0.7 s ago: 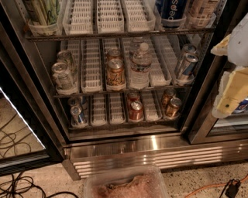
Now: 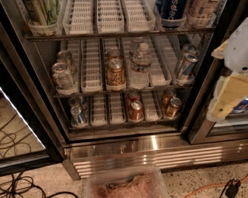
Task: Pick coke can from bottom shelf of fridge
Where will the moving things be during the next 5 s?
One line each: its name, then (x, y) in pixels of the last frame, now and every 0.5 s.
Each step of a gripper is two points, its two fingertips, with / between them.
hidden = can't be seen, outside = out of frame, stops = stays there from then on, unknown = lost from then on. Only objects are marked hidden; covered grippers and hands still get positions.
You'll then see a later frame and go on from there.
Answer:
robot gripper with yellow fingers: (211, 119)/(212, 55) (187, 140)/(195, 81) (163, 161)/(177, 108) (145, 175)/(164, 128) (140, 172)/(158, 134) (137, 169)/(153, 137) (136, 168)/(153, 137) (136, 157)/(155, 128) (133, 147)/(155, 120) (129, 141)/(153, 115) (128, 141)/(152, 116)

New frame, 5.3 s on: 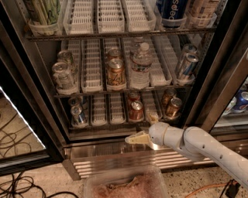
red coke can: (133, 101) (133, 101) (133, 101) (133, 101) (133, 101) (133, 101) (133, 101) (133, 101) (133, 101) (133, 102) (134, 107)
robot gripper with yellow fingers: (126, 140)/(149, 114) (123, 136)/(146, 111) (120, 133)/(143, 109) (120, 130)/(144, 107) (121, 126)/(144, 106) (123, 121)/(144, 106) (124, 116)/(145, 105) (128, 113)/(144, 105) (127, 114)/(142, 106) (127, 113)/(143, 105) (127, 118)/(143, 106)

